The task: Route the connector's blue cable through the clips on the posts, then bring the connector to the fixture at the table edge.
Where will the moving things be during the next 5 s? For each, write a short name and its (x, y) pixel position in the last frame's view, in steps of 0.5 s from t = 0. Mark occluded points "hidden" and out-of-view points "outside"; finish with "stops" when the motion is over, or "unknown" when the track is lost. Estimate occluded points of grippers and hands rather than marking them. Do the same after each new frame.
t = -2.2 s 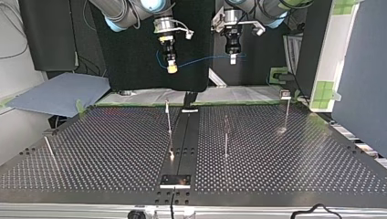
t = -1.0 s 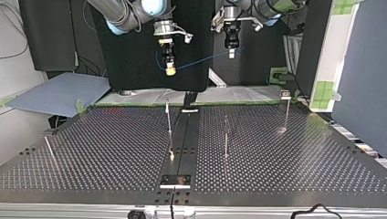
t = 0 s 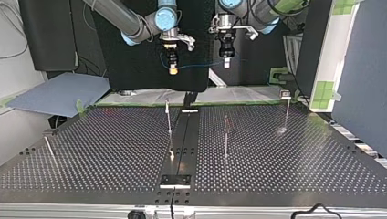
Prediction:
blue cable with connector: (199, 65) (201, 79) (202, 87) (204, 96) (204, 104) (203, 110) (203, 116) (203, 120) stops
robot's left gripper: (227, 66) (230, 75) (232, 83) (240, 89) (242, 99) (243, 108) (243, 115) (245, 121) (247, 124) (249, 127) (250, 131)
robot's right gripper: (174, 70) (177, 87) (177, 98) (177, 106) (175, 112) (174, 120) (173, 124) (169, 126) stops

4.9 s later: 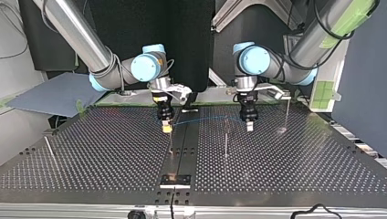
blue cable with connector: (204, 119) (204, 120) (202, 124) (201, 128) stops
robot's left gripper: (250, 130) (251, 139) (251, 140) (252, 139) (248, 134) (244, 127) (240, 120) (237, 115) (237, 117) (234, 116) (233, 116)
robot's right gripper: (169, 127) (168, 130) (159, 135) (159, 136) (159, 134) stops

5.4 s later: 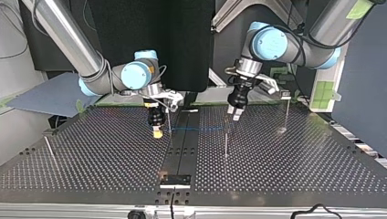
robot's left gripper: (234, 116) (233, 114) (218, 114) (202, 115) (190, 110) (202, 116) (211, 123) (209, 128) (211, 133) stops

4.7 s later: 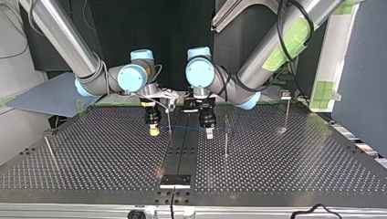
blue cable with connector: (194, 128) (194, 127) (193, 125) (193, 119) (192, 112) (191, 107) (189, 103) (187, 100) (185, 96) (183, 97) (182, 98)
robot's left gripper: (210, 134) (210, 135) (212, 133) (211, 126) (210, 118) (207, 111) (203, 104) (200, 101) (199, 100) (196, 99) (193, 102)
robot's right gripper: (156, 129) (155, 129) (155, 128) (155, 126) (156, 121) (153, 117) (154, 110) (153, 104) (150, 99) (143, 97) (139, 96)

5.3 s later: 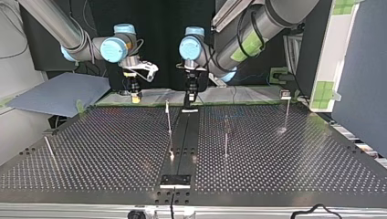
blue cable with connector: (181, 99) (180, 101) (179, 102) (177, 104) (176, 106) (175, 107) (173, 109) (171, 110) (169, 112) (169, 114) (171, 116)
robot's left gripper: (192, 100) (190, 102) (189, 102) (189, 103) (187, 106) (186, 106) (184, 105) (184, 109) (185, 115) (187, 118) (191, 122)
robot's right gripper: (137, 98) (133, 101) (130, 102) (129, 103) (126, 103) (124, 103) (121, 103) (118, 104) (115, 105) (115, 108) (112, 112)

